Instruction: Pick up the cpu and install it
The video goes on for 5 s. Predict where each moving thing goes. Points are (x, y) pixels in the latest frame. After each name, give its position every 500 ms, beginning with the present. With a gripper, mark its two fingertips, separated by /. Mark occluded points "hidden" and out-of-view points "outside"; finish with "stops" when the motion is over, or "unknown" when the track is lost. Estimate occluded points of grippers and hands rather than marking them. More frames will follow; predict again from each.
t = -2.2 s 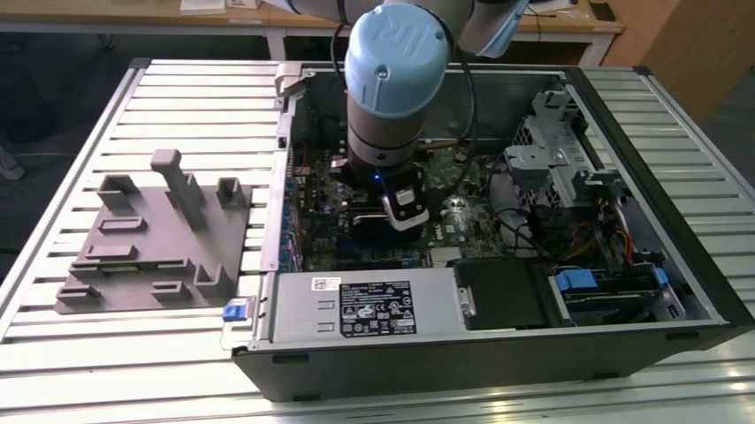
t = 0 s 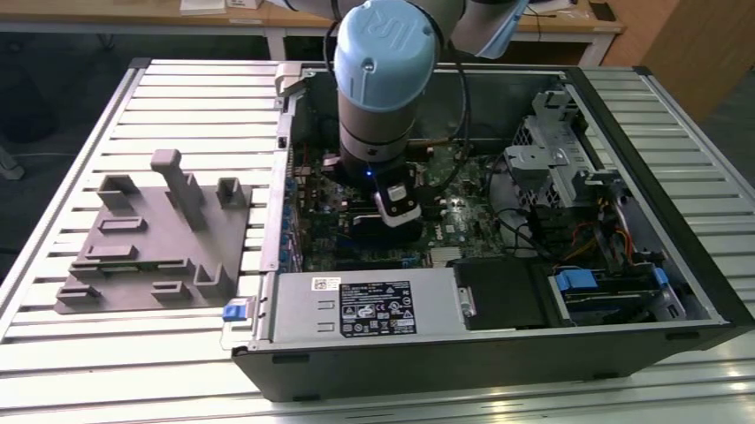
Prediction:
gripper: (369, 199)/(368, 199) (369, 195)/(368, 195) (369, 190)/(369, 190) (369, 187)/(369, 187) (370, 192)/(369, 192) (370, 192)/(370, 192) (377, 192)/(377, 192) (387, 191)/(387, 191) (392, 187)/(391, 187) stops

